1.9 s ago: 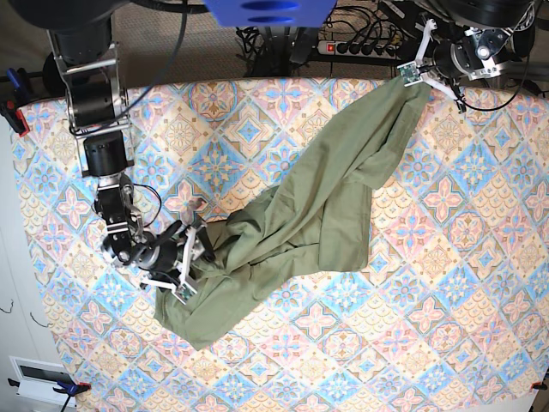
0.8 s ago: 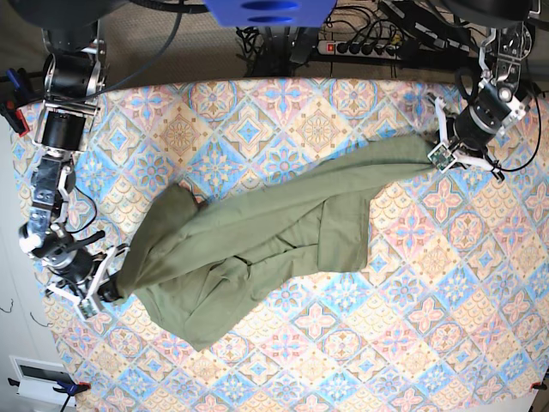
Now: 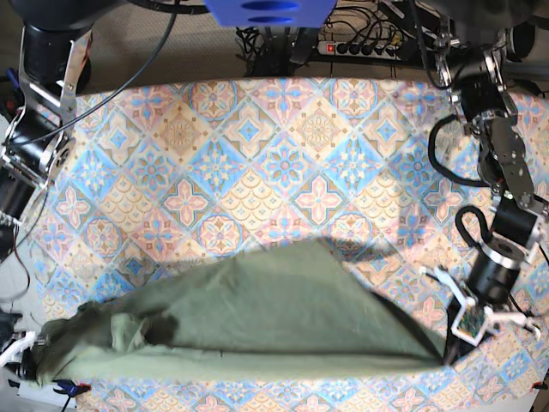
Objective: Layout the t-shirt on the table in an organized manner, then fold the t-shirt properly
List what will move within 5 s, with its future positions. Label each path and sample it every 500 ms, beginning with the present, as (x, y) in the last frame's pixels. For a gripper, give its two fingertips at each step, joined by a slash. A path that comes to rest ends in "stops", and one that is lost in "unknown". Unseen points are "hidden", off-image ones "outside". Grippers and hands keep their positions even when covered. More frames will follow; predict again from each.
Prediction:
olive green t-shirt: (250, 324) (235, 369) (238, 316) (247, 252) (250, 219) (242, 207) (249, 202) (255, 198) stops
robot's left gripper: (459, 355)/(457, 354) outside (479, 300)/(477, 299) (459, 167)/(458, 166) (460, 106)/(459, 105) (440, 103)/(439, 101) (433, 89)/(430, 83) (436, 91)/(432, 85) (435, 91)/(432, 85) (435, 92)/(432, 86) (435, 100)/(432, 94)
robot's right gripper: (34, 369)/(33, 369) outside (39, 322)/(37, 323) (70, 219)/(69, 219) (62, 163)/(61, 164) (47, 158)/(39, 162) (75, 127)/(57, 135) (95, 140)/(77, 148) (134, 151)/(117, 160) (135, 147)/(119, 155) (127, 140)/(127, 140)

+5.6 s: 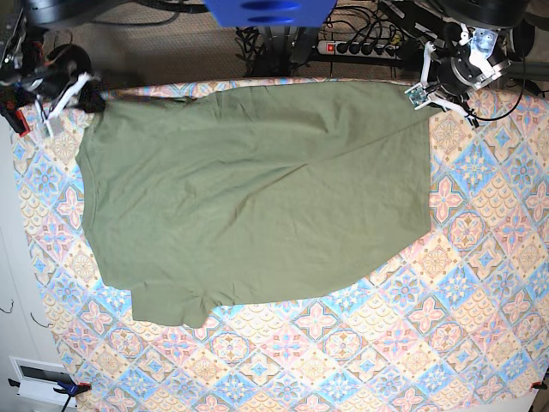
robot's left gripper: (435, 99)/(431, 93) (434, 100)/(428, 94) (474, 88)/(461, 84) (464, 87)/(447, 84) (442, 88)/(426, 83) (424, 82)/(423, 82) (442, 82)/(441, 81) stops
robot's right gripper: (105, 95)/(104, 95) (104, 91)/(103, 92) (102, 99)/(101, 100) (103, 100)/(102, 100) (103, 100)/(102, 100) (103, 100)/(102, 100) (95, 79)/(94, 79) (85, 60)/(84, 60) (105, 65)/(89, 67) (110, 75)/(95, 77) (118, 81)/(102, 82)

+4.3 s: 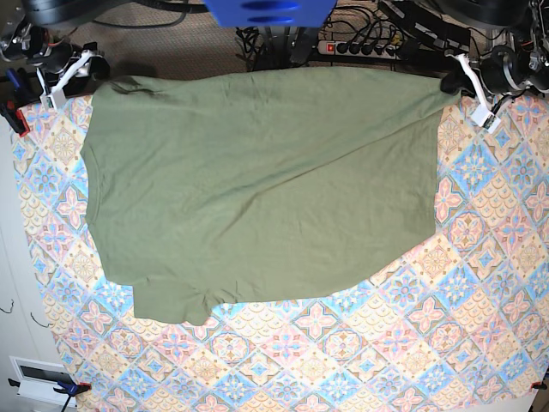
olive green t-shirt: (255, 185) (255, 185) (255, 185) (253, 181) (250, 178) (247, 179) (245, 193) (244, 203) stops
robot's left gripper: (445, 80)/(445, 79) (446, 80)/(445, 80) (445, 80)/(444, 80) (442, 78)/(442, 78) (444, 77)/(443, 76) (431, 102)/(430, 102) (412, 130)/(411, 129) (431, 138)/(430, 137) (428, 153)/(427, 152) (417, 157)/(417, 157) (419, 153)/(400, 149)
robot's right gripper: (108, 67)/(93, 69) (113, 92)/(98, 93) (124, 82)/(109, 84) (119, 75)/(117, 76) (97, 65)/(96, 65) (92, 81)/(91, 81) (91, 106)/(89, 106) (84, 123)/(83, 123) (79, 133)/(78, 133) (79, 139)/(78, 139) (84, 135)/(68, 136)

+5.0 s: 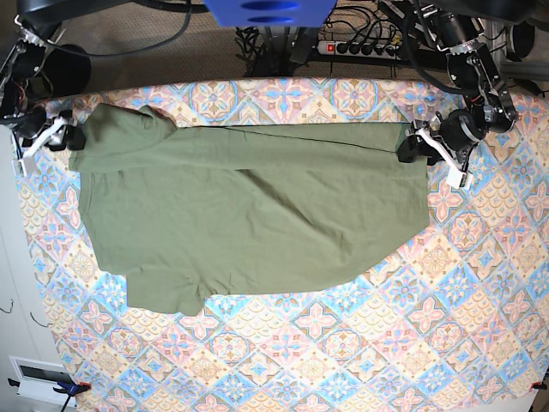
robot's right gripper: (84, 135)/(68, 136) (115, 107)/(98, 109) (128, 105)/(112, 107) (114, 102)/(98, 103) (117, 98)/(102, 98) (123, 109)/(121, 109) (111, 125)/(110, 125) (104, 178)/(103, 179) (130, 185)/(128, 185) (127, 214)/(122, 214) (110, 159)/(96, 162)

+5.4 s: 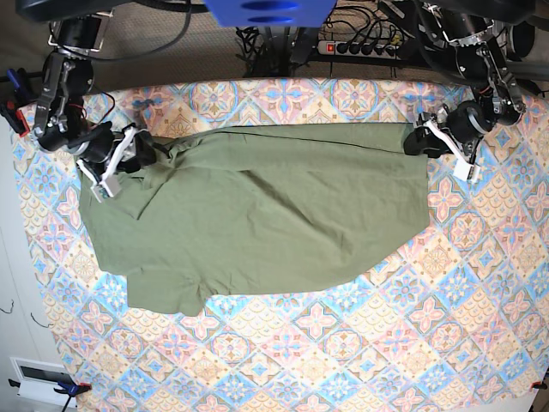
olive green t-shirt: (245, 209) (245, 209) (245, 209) (245, 209) (245, 209) (245, 209) (245, 209) (243, 209) (240, 205) (237, 199) (239, 199)
robot's left gripper: (423, 146)/(406, 143) (429, 151)/(412, 147) (442, 161)/(426, 159) (456, 172)/(440, 170) (455, 172)/(439, 170) (456, 181)/(441, 179) (445, 207)/(435, 212) (395, 225)/(386, 231) (381, 201)/(380, 201) (407, 180)/(384, 177) (442, 193)/(421, 198)
robot's right gripper: (157, 152)/(143, 158) (190, 140)/(178, 148) (167, 163)/(152, 173) (187, 197)/(174, 202) (163, 161)/(156, 164) (152, 147)/(145, 149) (159, 163)/(152, 166) stops

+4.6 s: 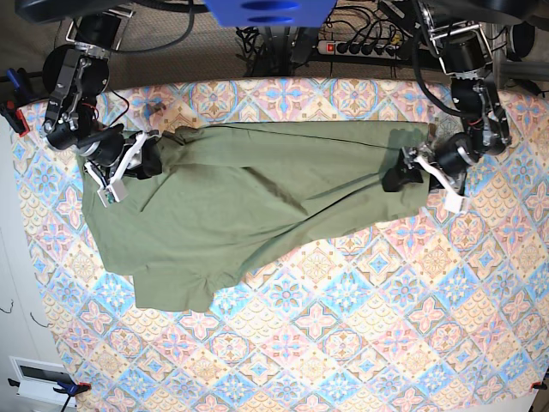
olive green t-shirt: (237, 199) (239, 199) (239, 199) (239, 199) (236, 198) (234, 196) (235, 196) (236, 195) (244, 197) (259, 202) (266, 206)
robot's left gripper: (415, 180)/(390, 179) (439, 199)/(421, 208) (395, 218)/(383, 228) (392, 214)/(392, 214) (377, 184)/(376, 184) (416, 180)/(400, 179) (424, 185)/(411, 193) (392, 187)/(388, 188) (410, 210)/(410, 210) (424, 258)/(423, 258) (427, 287)/(426, 287)
robot's right gripper: (159, 161)/(151, 164) (158, 161)/(151, 164) (158, 161)/(151, 164) (158, 172)/(150, 175) (158, 175)/(150, 178) (158, 174)/(150, 176) (158, 174)/(150, 177) (158, 174)/(150, 177) (158, 174)/(150, 177) (157, 174)/(150, 176) (136, 207)/(129, 209)

